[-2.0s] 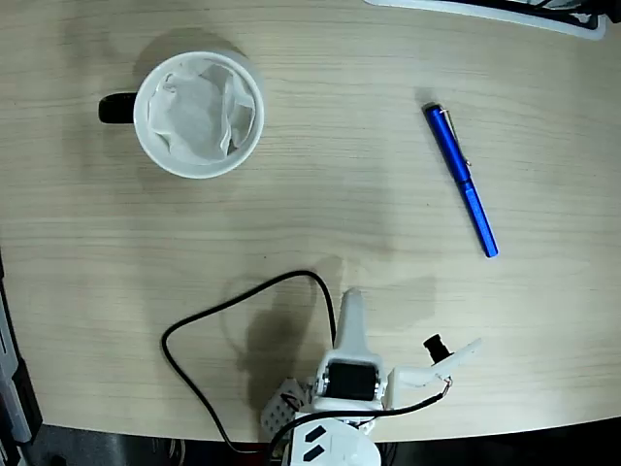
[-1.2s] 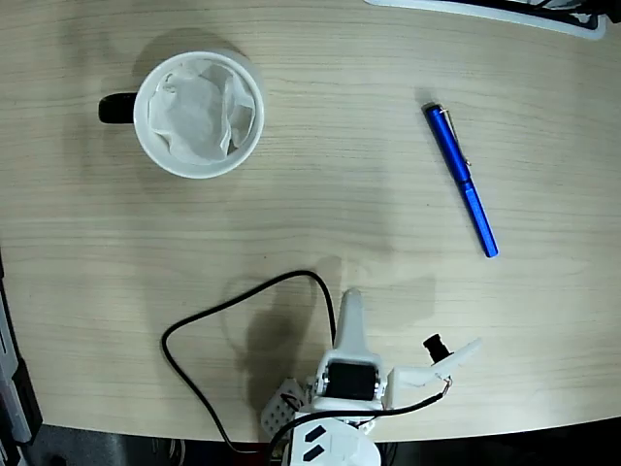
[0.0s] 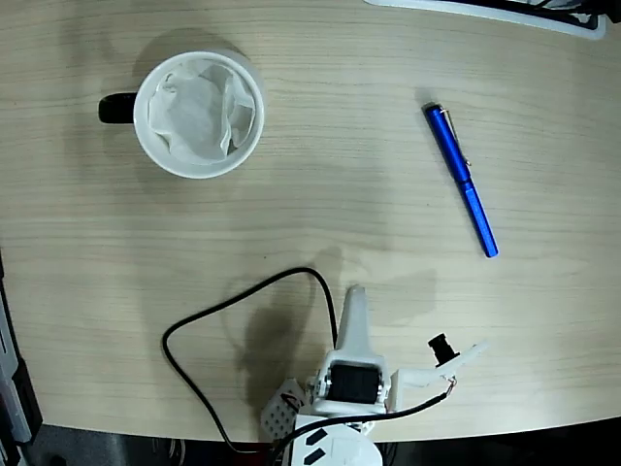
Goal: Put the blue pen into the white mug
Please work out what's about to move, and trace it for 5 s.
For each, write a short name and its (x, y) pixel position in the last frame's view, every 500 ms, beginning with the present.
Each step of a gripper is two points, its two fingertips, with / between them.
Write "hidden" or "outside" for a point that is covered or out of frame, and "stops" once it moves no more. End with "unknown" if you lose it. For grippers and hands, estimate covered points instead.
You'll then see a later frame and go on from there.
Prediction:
gripper: (354, 289)/(354, 289) (362, 290)/(362, 290) (385, 253)/(385, 253) (415, 187)/(415, 187) (405, 163)/(429, 152) (437, 158)/(470, 146) (441, 145)/(474, 134) (432, 131)/(464, 119) (431, 130)/(450, 123) (431, 130)/(442, 127) (435, 123)/(446, 119)

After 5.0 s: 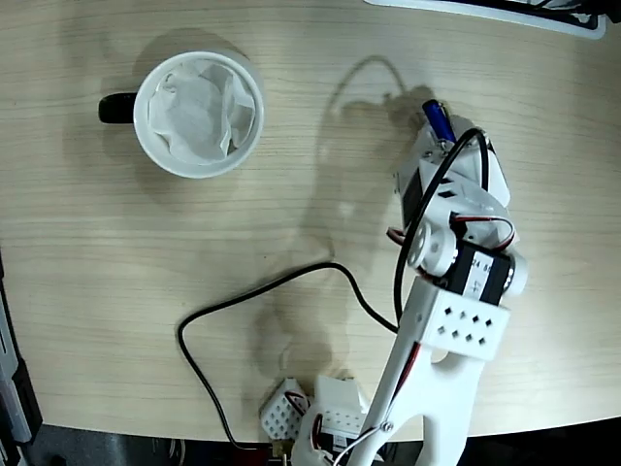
blue pen: (463, 175) (459, 158) (388, 137) (264, 131) (150, 154) (126, 168) (140, 174) (169, 117) (187, 82) stops
gripper: (435, 123)/(446, 119) (437, 109)/(449, 105) (353, 100)/(367, 95) (194, 121)/(209, 115) (60, 174)/(74, 167) (64, 185)/(76, 178) (82, 190)/(93, 184) (103, 176)/(144, 155) (125, 226)/(125, 226) (320, 218)/(320, 218) (347, 265)/(347, 265)

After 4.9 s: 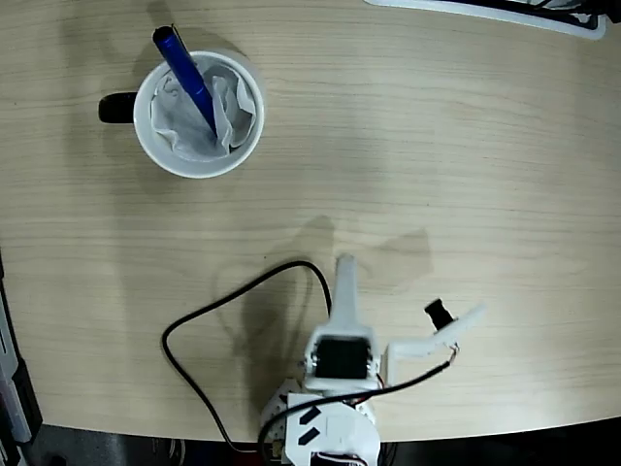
gripper: (346, 259)/(346, 259) (350, 287)/(350, 287) stops

